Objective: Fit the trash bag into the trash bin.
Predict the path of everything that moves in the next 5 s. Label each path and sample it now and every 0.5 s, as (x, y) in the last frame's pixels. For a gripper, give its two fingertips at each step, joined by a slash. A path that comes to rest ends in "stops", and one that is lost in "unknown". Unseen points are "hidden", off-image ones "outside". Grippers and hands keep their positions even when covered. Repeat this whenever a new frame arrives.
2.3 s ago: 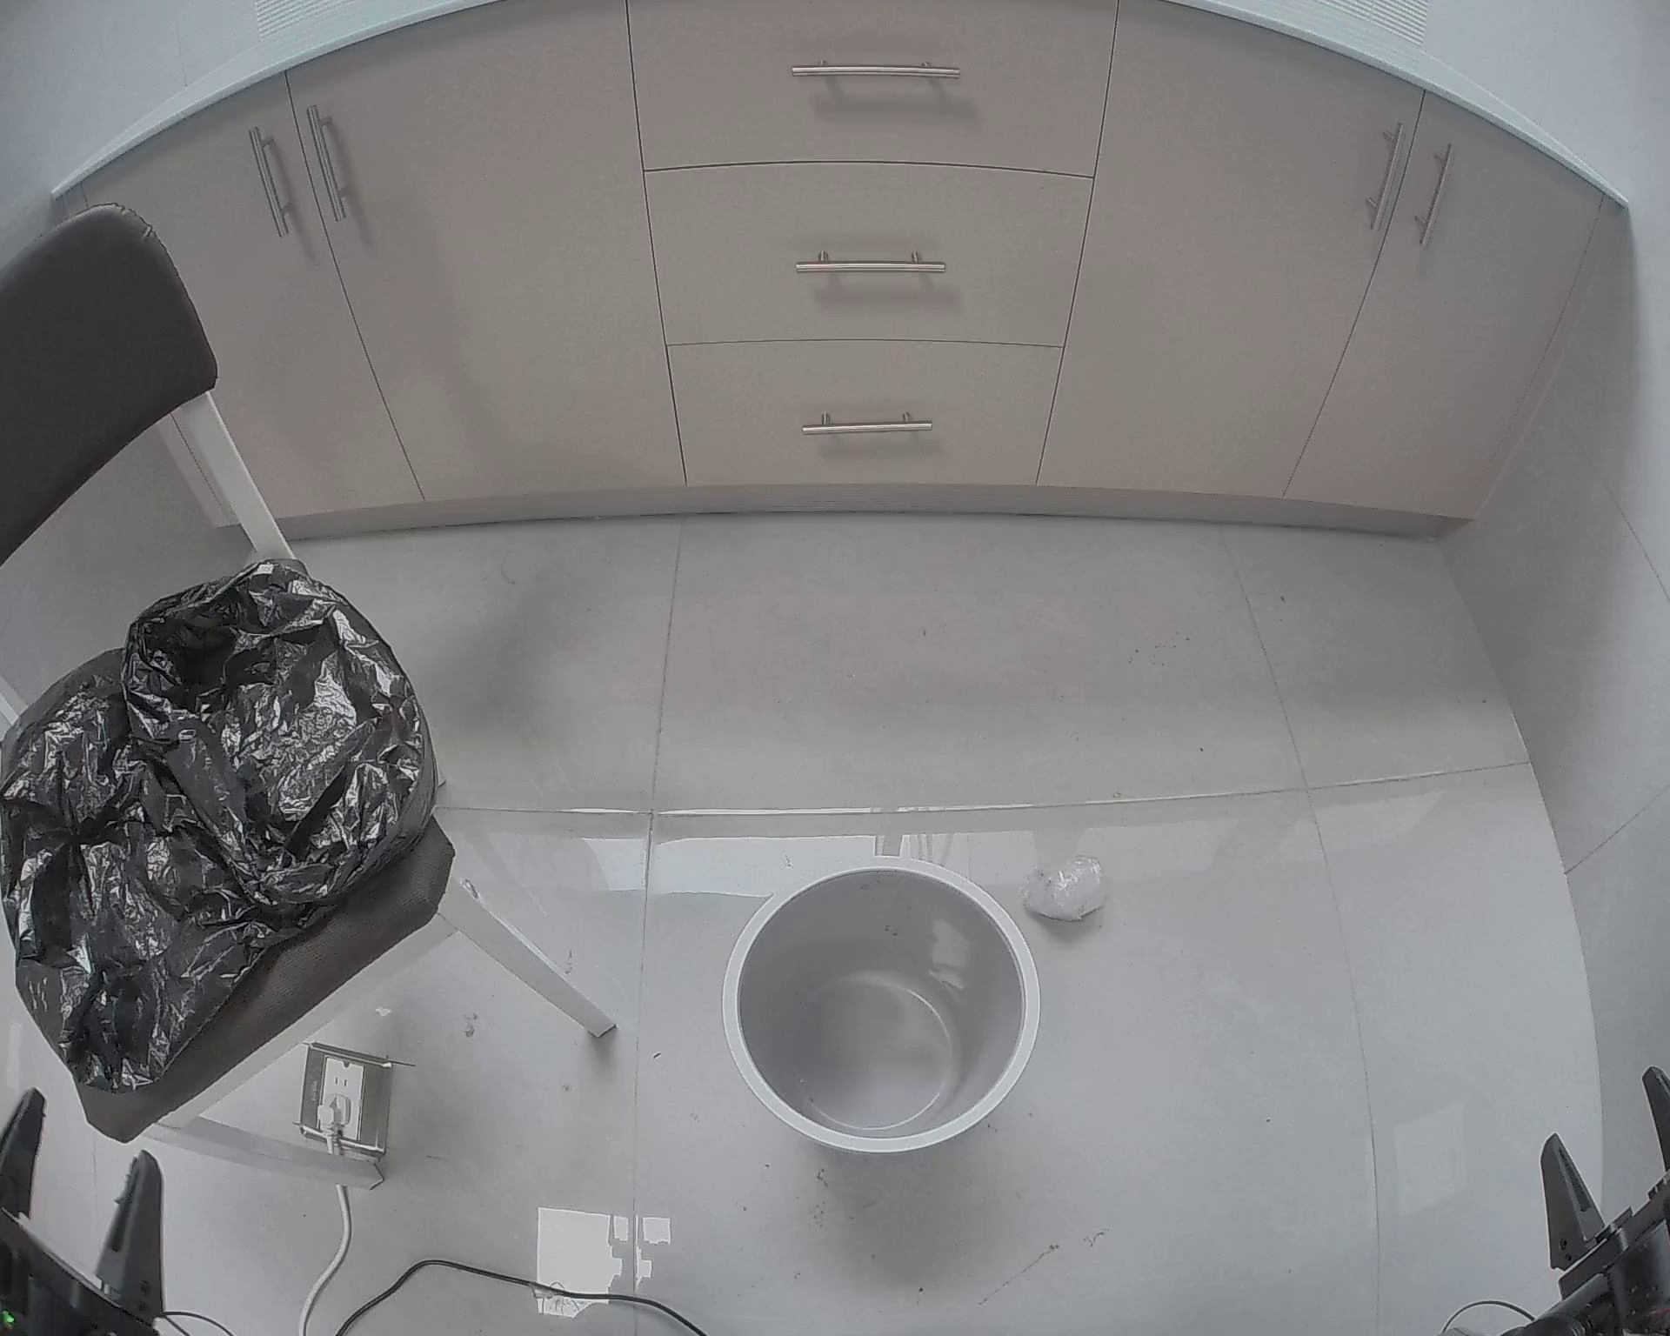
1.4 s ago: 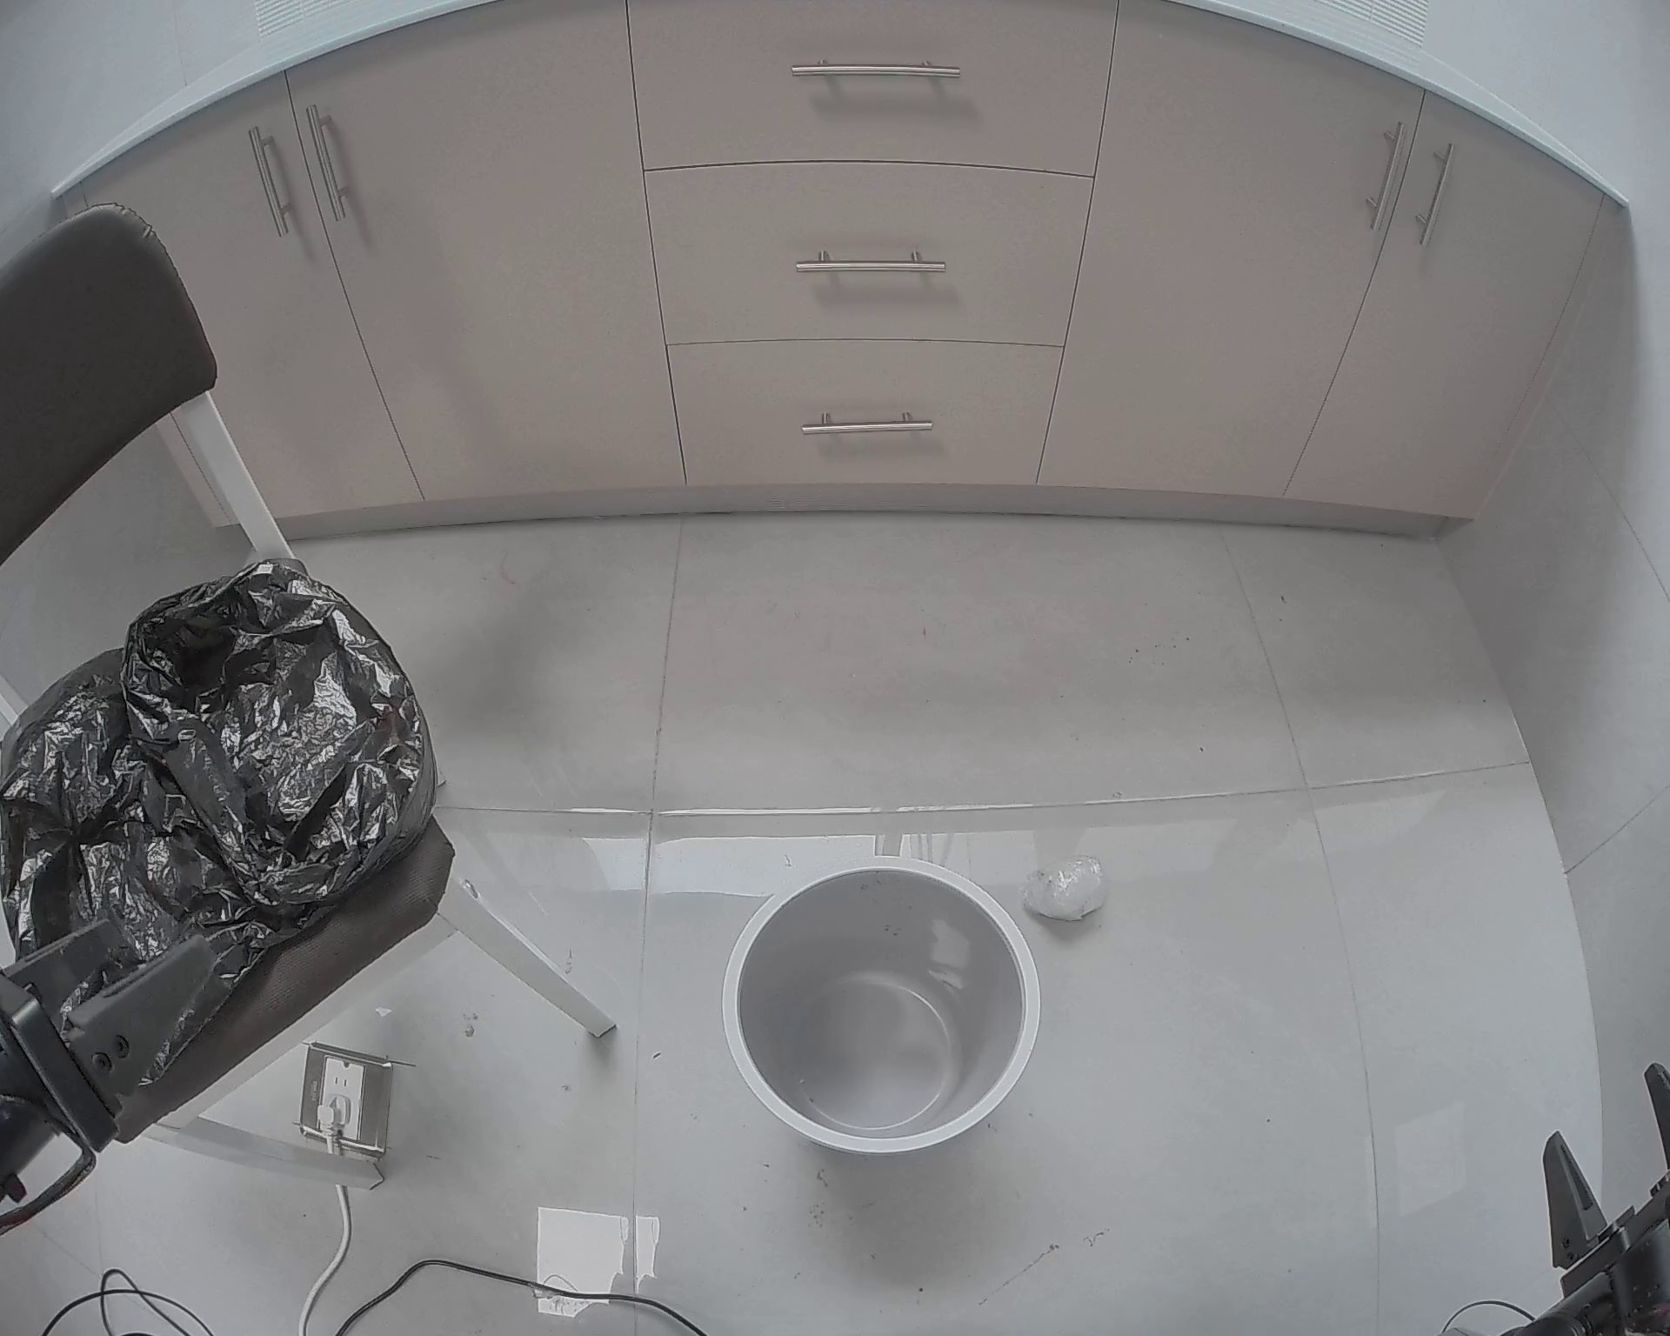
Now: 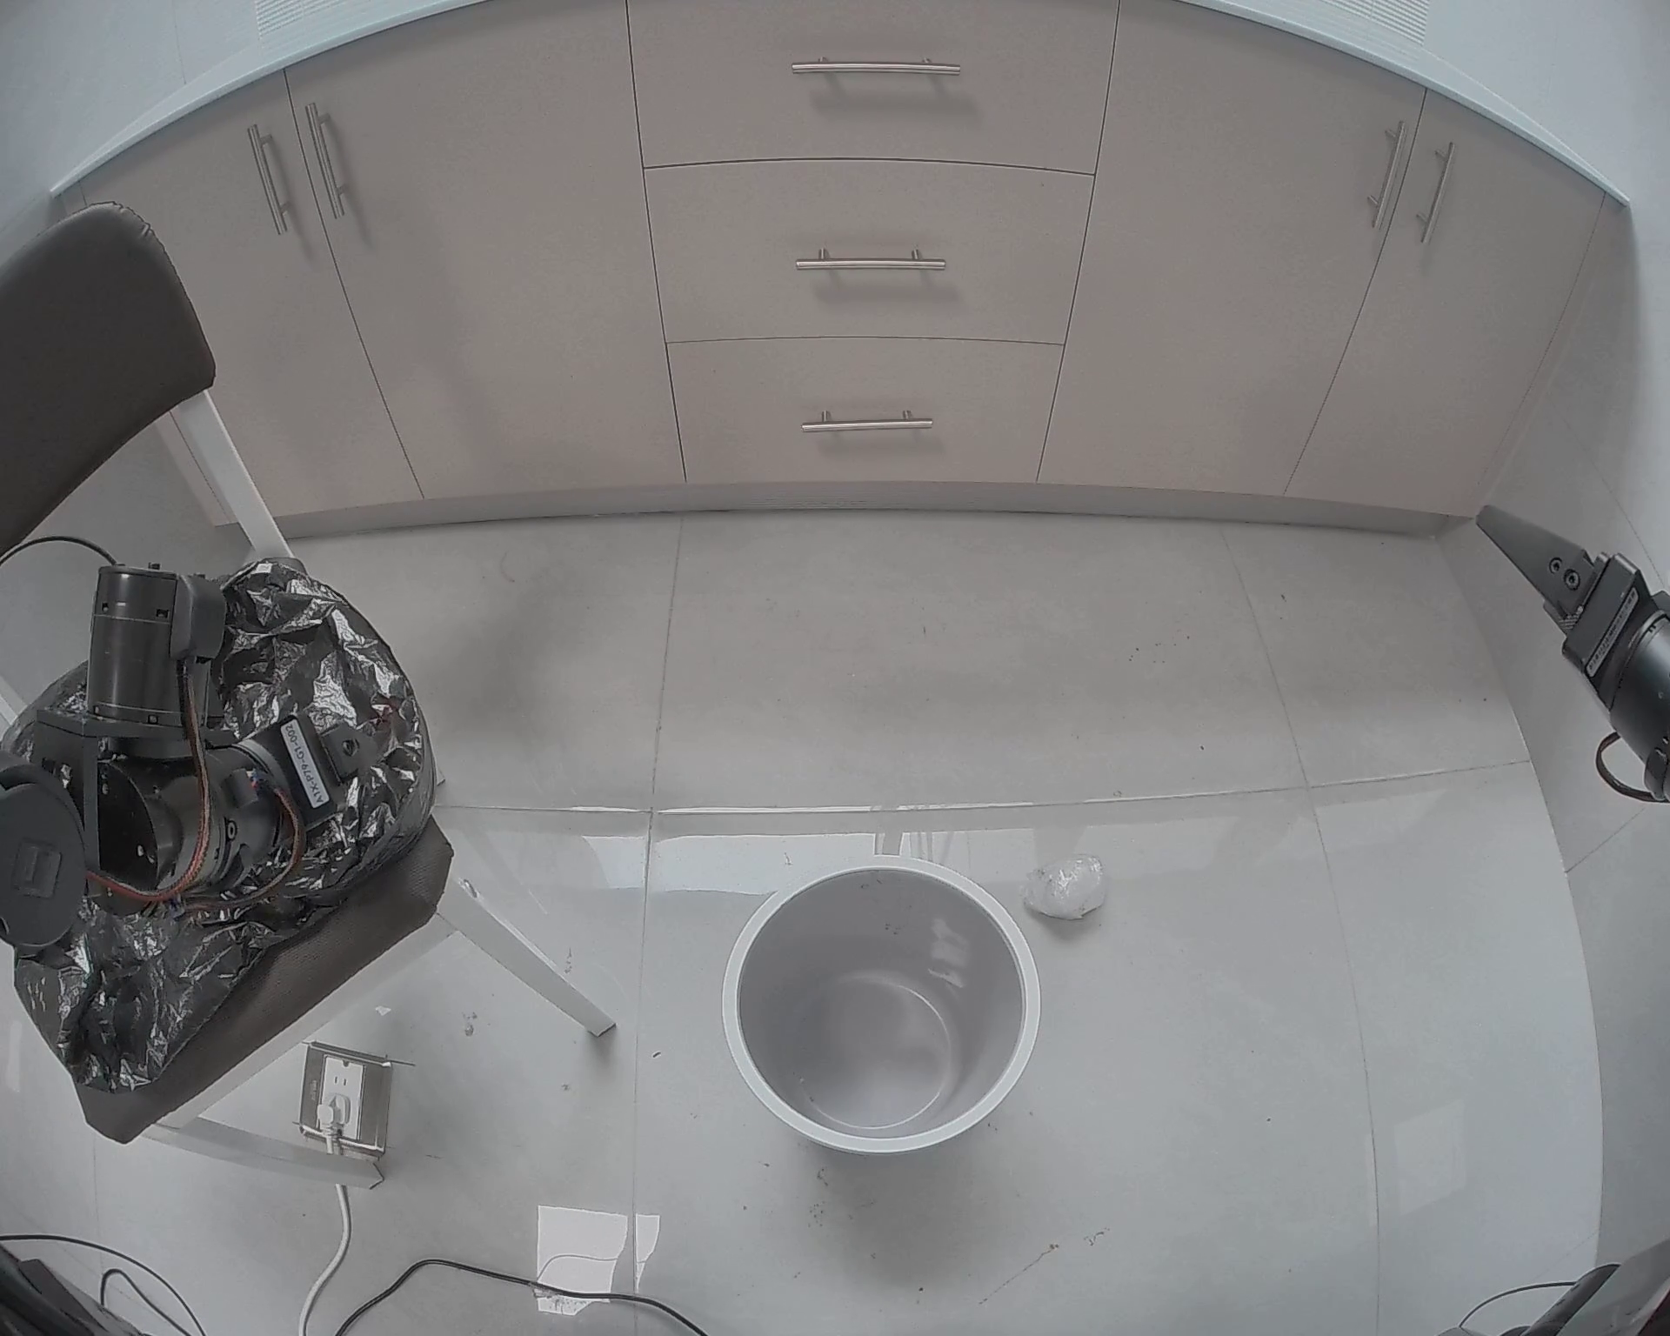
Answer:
black trash bag: (209, 804) (209, 804) (209, 804) (208, 803) (206, 801) (370, 908) (535, 1014) (616, 1135) (642, 1208) (646, 1221) (644, 1208)
robot's left gripper: (251, 823)/(368, 755) (196, 818)/(307, 738) (206, 871)/(314, 796) (247, 887)/(355, 819) (278, 835)/(283, 832) (310, 780)/(314, 777) (504, 817)/(505, 818) (428, 1235)/(414, 1251) outside outside outside
robot's right gripper: (1490, 516)/(1555, 599) (1459, 537)/(1529, 617) (1456, 540)/(1525, 620) (1452, 545)/(1523, 624) (1452, 549)/(1522, 627) (1419, 594)/(1492, 662) (1349, 687)/(1429, 724) (1279, 783)/(1348, 792) (1175, 886)/(1249, 860) (967, 1094)/(1071, 1002) (981, 1179)/(1082, 1077)

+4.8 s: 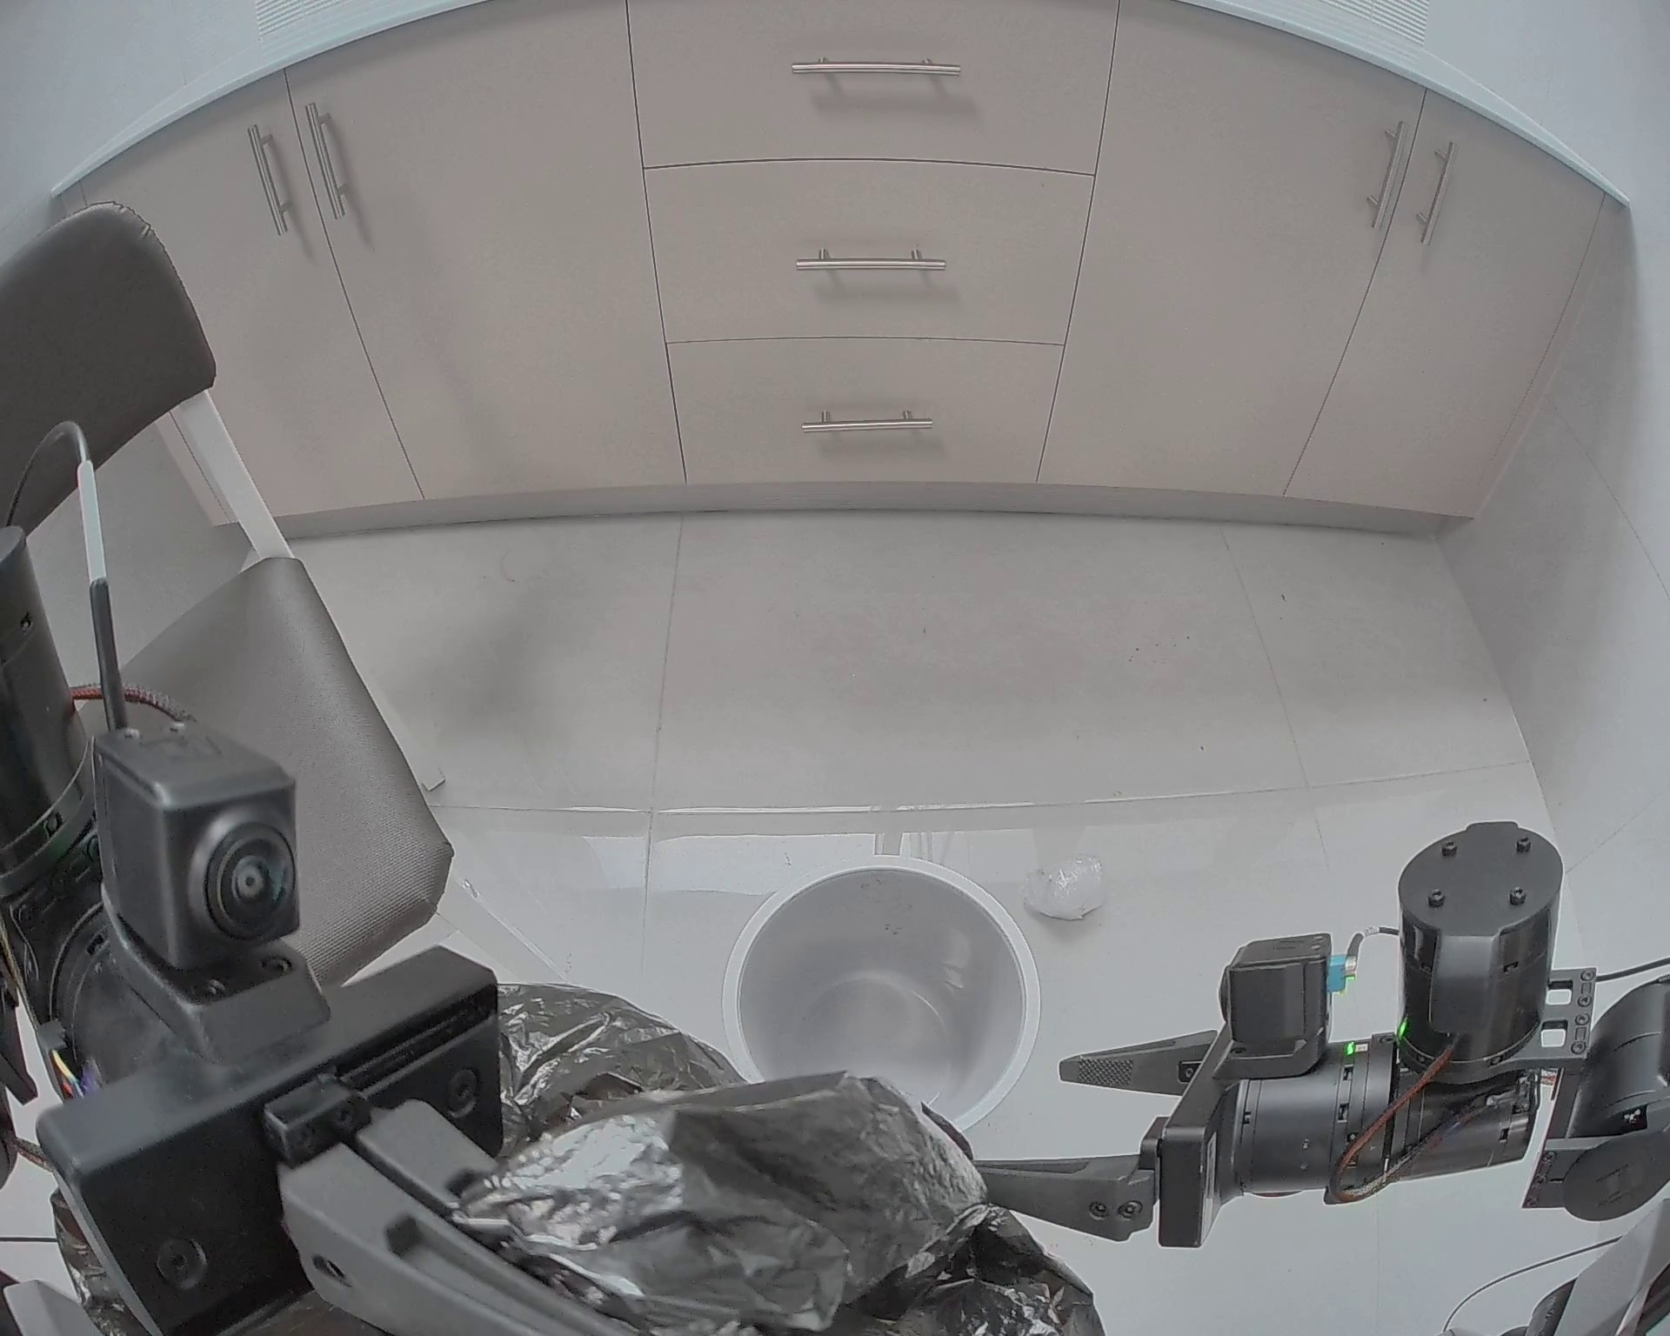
black trash bag: (639, 1221) (652, 1187) (634, 1187) (637, 1186) (756, 1106) (795, 1052) (796, 1083) (783, 1129) (738, 1146) (706, 1143) (718, 1146)
robot's left gripper: outside outside outside outside (722, 1001)/(719, 1009) (831, 879)/(835, 885) (914, 944)/(918, 949) (869, 1059)/(868, 1068) (858, 1051)/(857, 1061) (862, 1063)/(861, 1073) (861, 1068)/(860, 1079)
robot's right gripper: (967, 1164)/(1071, 1066) (948, 1226)/(1050, 1107) (848, 1194)/(957, 1094) (914, 1104)/(919, 1099) (1022, 1010)/(1027, 1006) (1073, 952)/(1078, 949) (1102, 914)/(1111, 910) (1090, 929)/(1174, 878) (1023, 1054)/(1106, 991) (944, 1063)/(1031, 1000) (961, 1000)/(1045, 944)

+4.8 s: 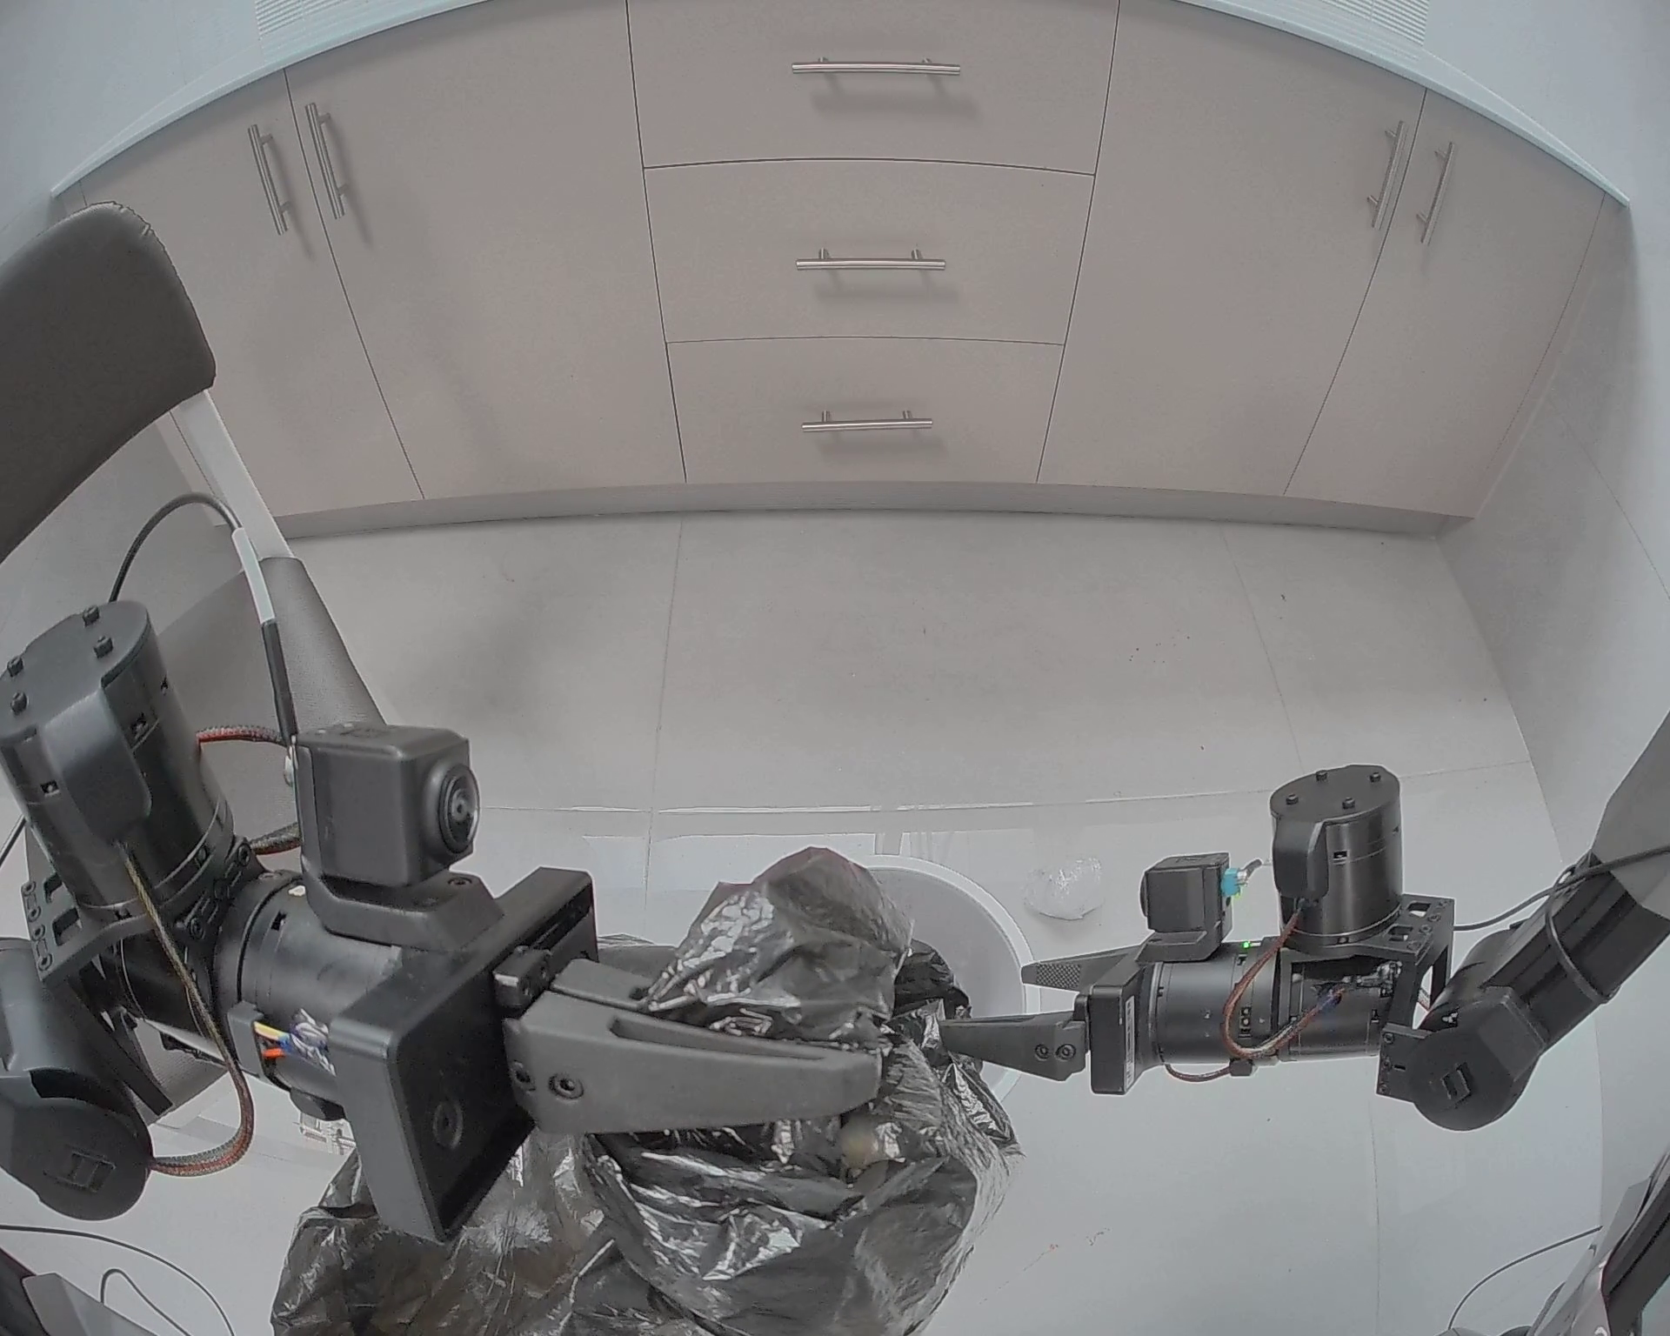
black trash bag: (699, 1143) (732, 1152) (712, 1171) (707, 1171) (782, 1131) (857, 1091) (873, 1071) (849, 1063) (837, 1055) (874, 1044) (911, 1033)
robot's left gripper: (860, 1067)/(859, 1078) (866, 1078)/(865, 1089) (871, 1125)/(869, 1139) (869, 1129)/(866, 1143) (863, 1134)/(860, 1148) (836, 1129)/(833, 1142) (827, 947)/(827, 952) (802, 909)/(802, 912) (786, 933)/(785, 937) (818, 924)/(818, 928) (853, 954)/(853, 956)
robot's right gripper: (944, 1026)/(1031, 970) (952, 1020)/(1031, 962) (909, 1068)/(991, 1011) (900, 1091)/(959, 1049) (917, 1073)/(921, 1071) (1037, 968)/(1039, 967) (1183, 941)/(1181, 940) (1149, 942)/(1148, 941) (1054, 975)/(1054, 975) (1073, 954)/(1073, 953) (1106, 935)/(1107, 935)

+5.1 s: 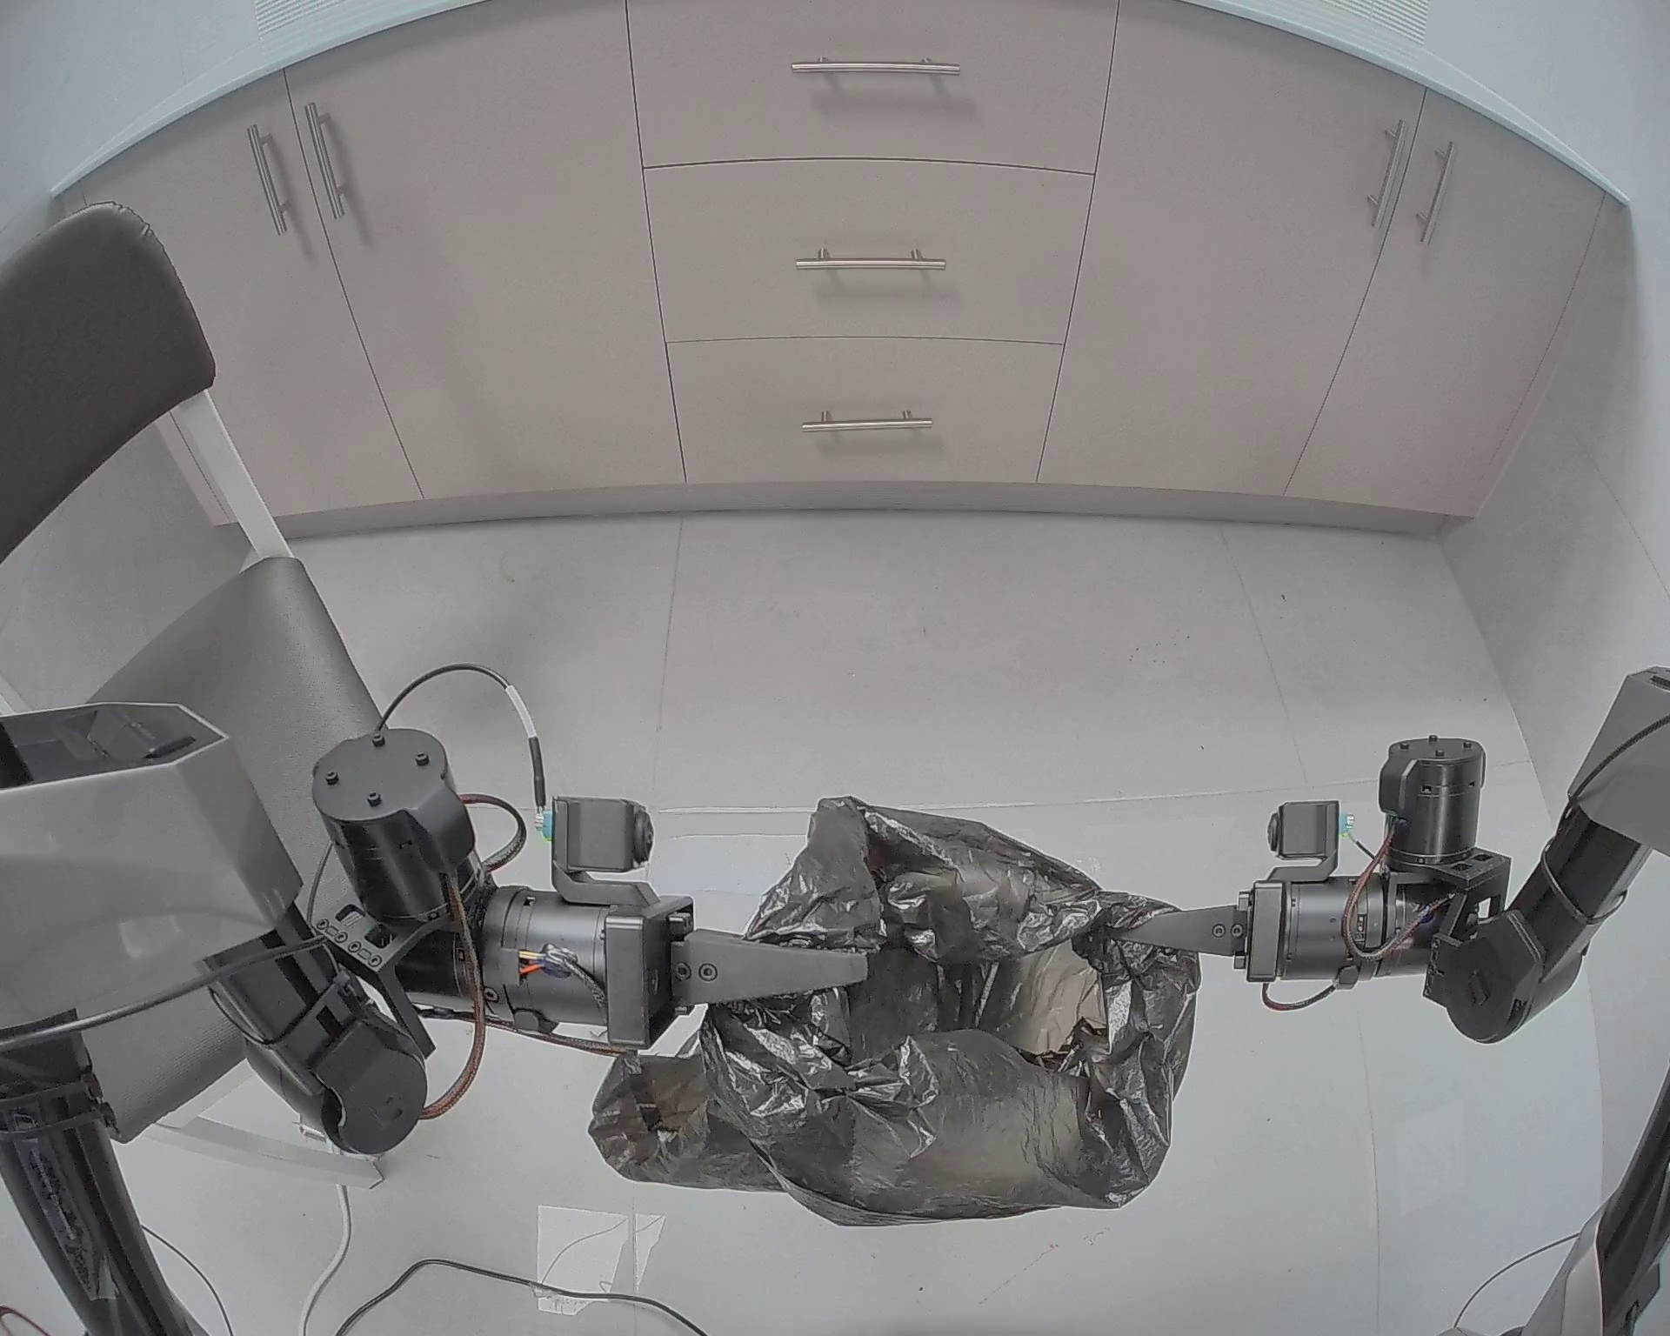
black trash bag: (918, 1031) (933, 1033) (925, 1016) (916, 994) (892, 1033) (885, 1065) stops
robot's left gripper: (856, 965)/(856, 967) (868, 988)/(868, 989) (845, 938)/(846, 939) (821, 905)/(822, 906) (796, 988)/(796, 990) (803, 1033)/(804, 1034) stops
robot's right gripper: (1117, 927)/(1118, 926) (1141, 908)/(1142, 908) (1101, 883)/(1104, 882) (1098, 847)/(1100, 846) (1060, 895)/(1063, 894) (1038, 948)/(1041, 947) (1047, 937)/(1051, 936) (1007, 935)/(1087, 919) (976, 951)/(1073, 915) (892, 918)/(1001, 857) (855, 942)/(961, 864)

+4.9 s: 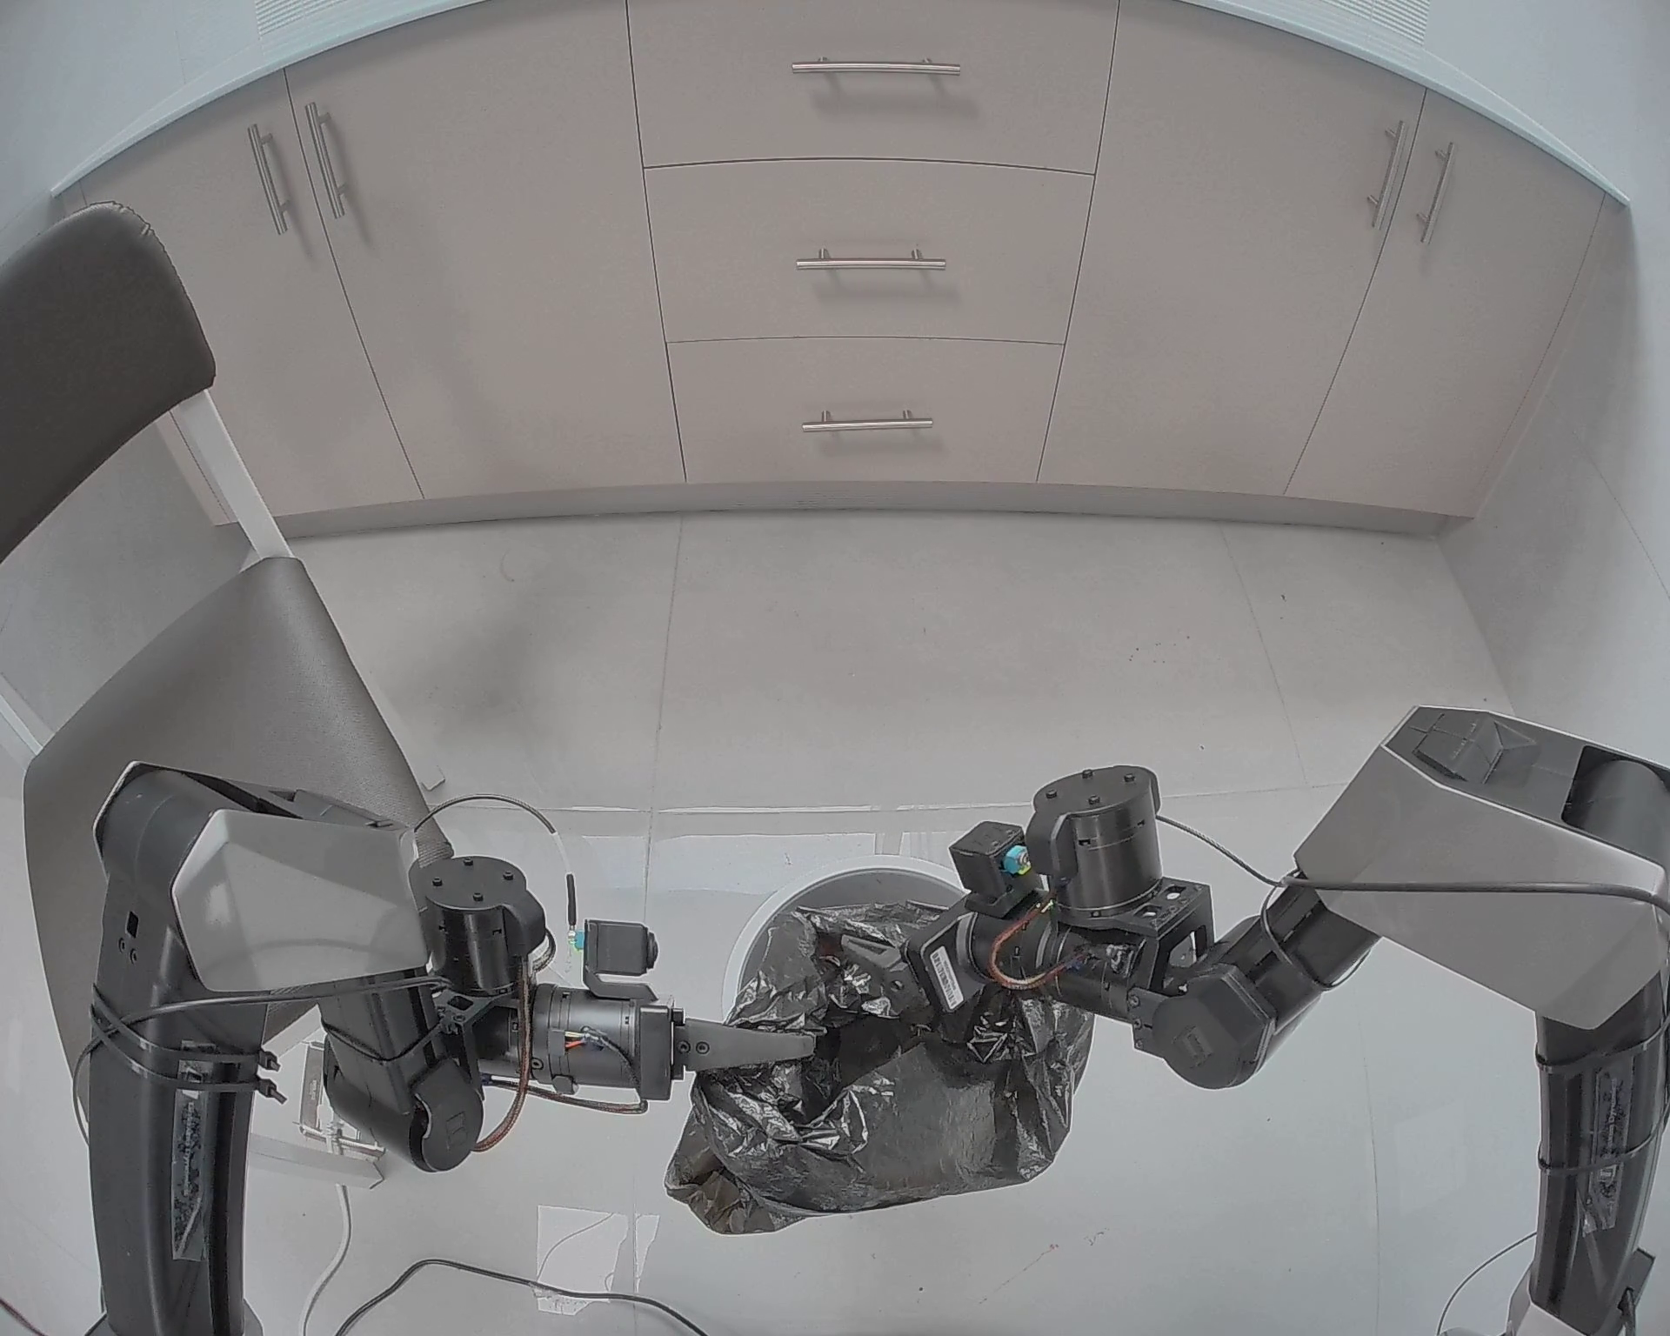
black trash bag: (887, 1067) (885, 1067) (890, 1065) (887, 1059) (889, 1052) (892, 1047) (879, 1022) stops
robot's left gripper: (806, 1045)/(807, 1046) (806, 1044)/(807, 1045) (842, 1054)/(844, 1055) (843, 1036)/(844, 1037) (828, 961)/(832, 962) (781, 1082)/(787, 1084) (756, 983)/(762, 984) (735, 997)/(741, 999) (658, 995)/(778, 1025) (611, 996)/(733, 1028) (587, 994)/(706, 1021)
robot's right gripper: (856, 935)/(963, 857) (857, 952)/(960, 874) (878, 895)/(980, 829) (882, 889)/(984, 824) (879, 887)/(982, 822) (878, 877)/(982, 813) (878, 870)/(984, 808) (875, 876)/(981, 816) (875, 882)/(980, 822) (886, 866)/(993, 813) (887, 871)/(993, 817)

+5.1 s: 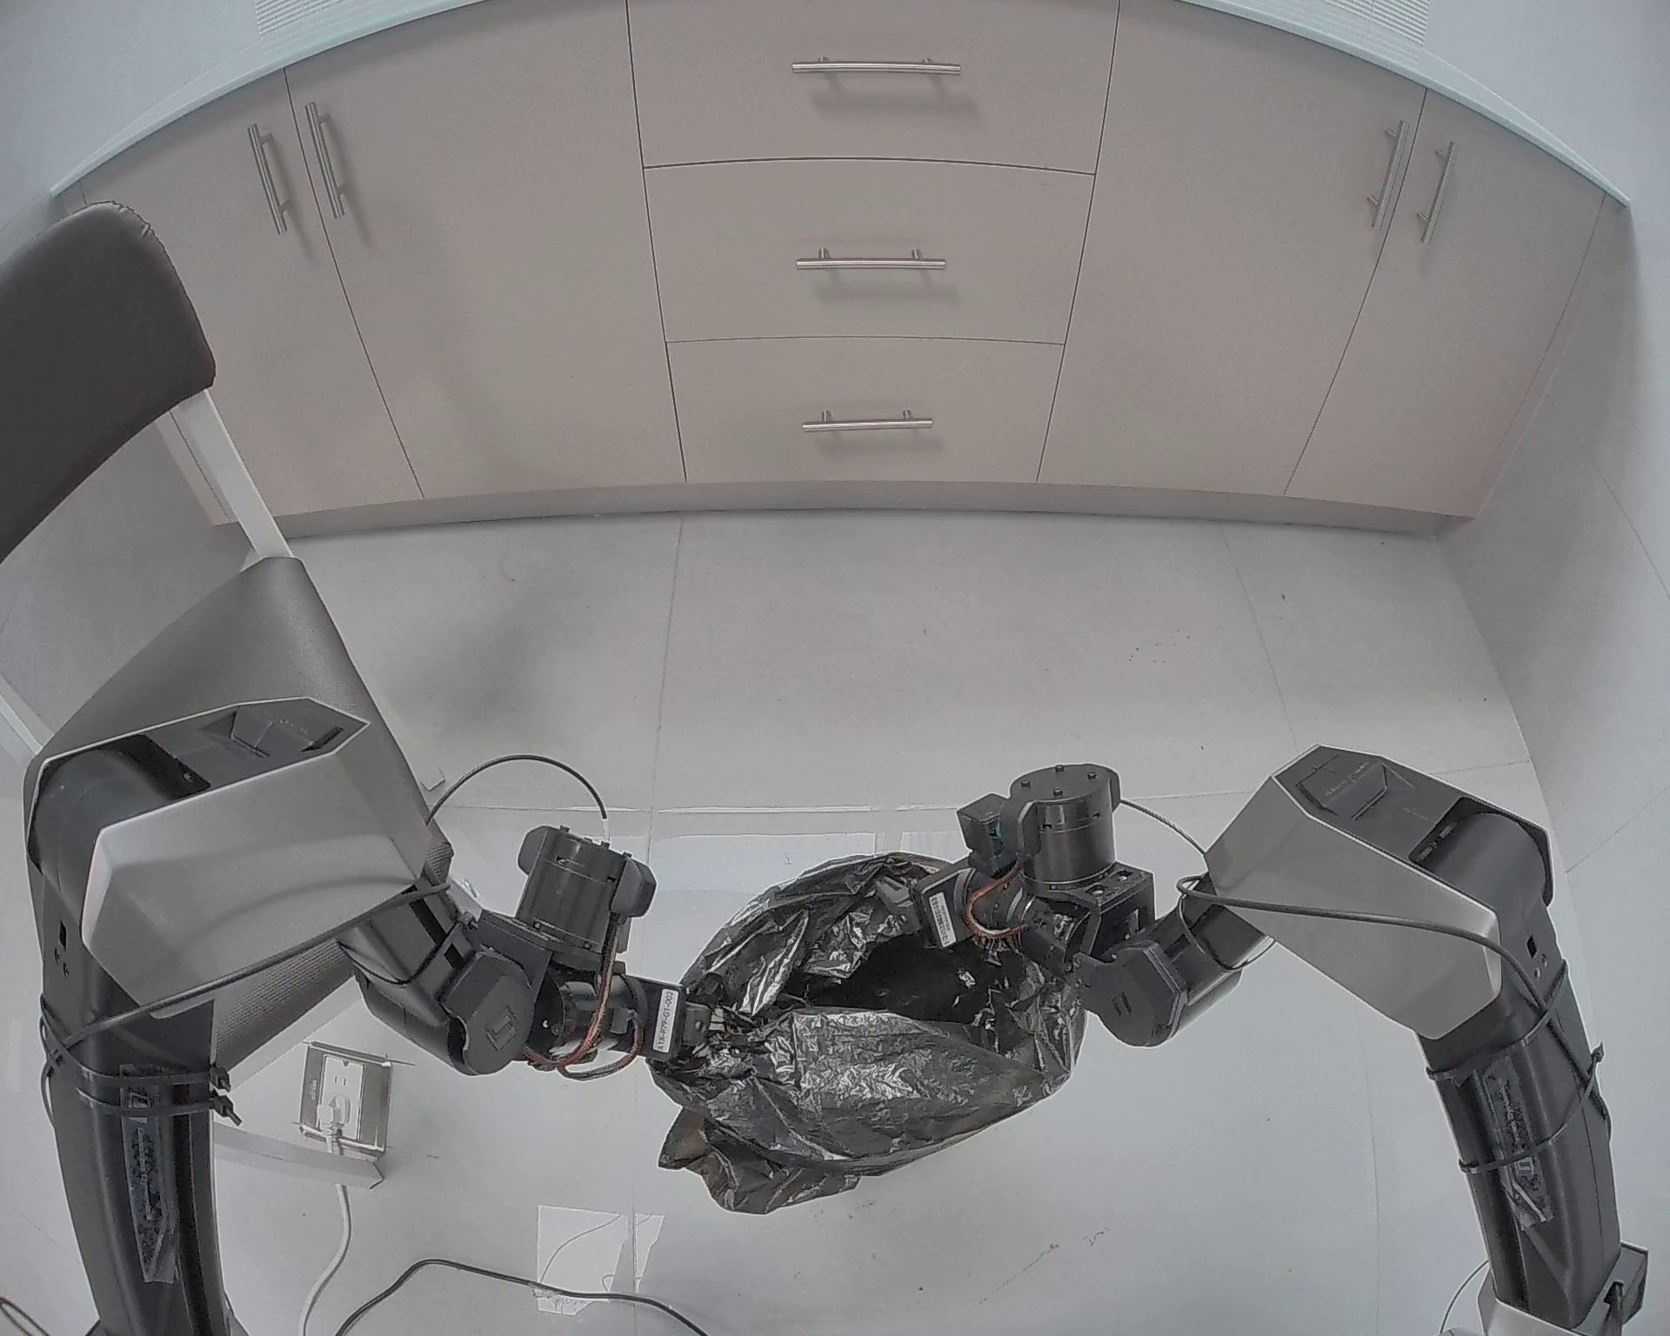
robot's left gripper: (582, 991)/(702, 1017) (581, 1001)/(700, 1028) (578, 1008)/(695, 1032) (598, 989)/(720, 1015) (602, 950)/(721, 969) (590, 937)/(707, 952) (597, 923)/(712, 931) (576, 960)/(687, 972) (585, 991)/(696, 1009) (589, 1003)/(705, 1012) (682, 1004)/(816, 1029)
robot's right gripper: (887, 872)/(993, 819) (890, 873)/(994, 821) (893, 877)/(998, 826) (866, 871)/(976, 814) (878, 854)/(985, 802) (886, 846)/(991, 797) (892, 841)/(998, 793) (893, 840)/(999, 792) (899, 842)/(1006, 793) (923, 859)/(1037, 812) (973, 865)/(1091, 839)

